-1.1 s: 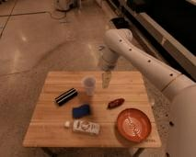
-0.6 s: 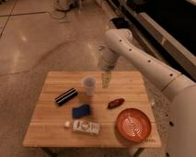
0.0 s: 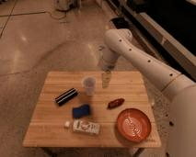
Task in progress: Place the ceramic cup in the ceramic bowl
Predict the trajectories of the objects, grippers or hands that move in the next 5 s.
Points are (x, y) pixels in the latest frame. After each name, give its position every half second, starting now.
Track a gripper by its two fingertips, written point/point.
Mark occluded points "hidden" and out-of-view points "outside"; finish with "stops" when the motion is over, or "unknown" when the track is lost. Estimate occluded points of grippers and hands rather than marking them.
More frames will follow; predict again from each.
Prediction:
translucent white cup: (89, 86) (89, 86) (89, 86) (89, 86) (89, 86) (89, 86) (89, 86) (92, 89) (99, 87) (109, 91) (122, 102)
robot's right gripper: (102, 87)/(95, 70) (102, 87)/(95, 70) (102, 87)/(95, 70) (101, 89)/(91, 73) (98, 92)/(88, 77) (96, 98)/(85, 84) (96, 97)/(89, 87) (94, 91)/(94, 90) (100, 88)/(100, 87) (111, 96)/(111, 94) (125, 108)/(124, 107)

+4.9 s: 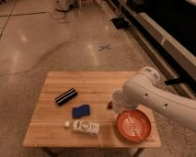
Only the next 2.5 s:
translucent white cup: (119, 100) (133, 108) (138, 112) (138, 115) (138, 118) (138, 120)
robot's right gripper: (122, 107)/(122, 105) (136, 113)/(135, 112) (138, 115)/(138, 113) (138, 115)/(137, 114) (135, 122)/(134, 116) (143, 136)/(139, 114)

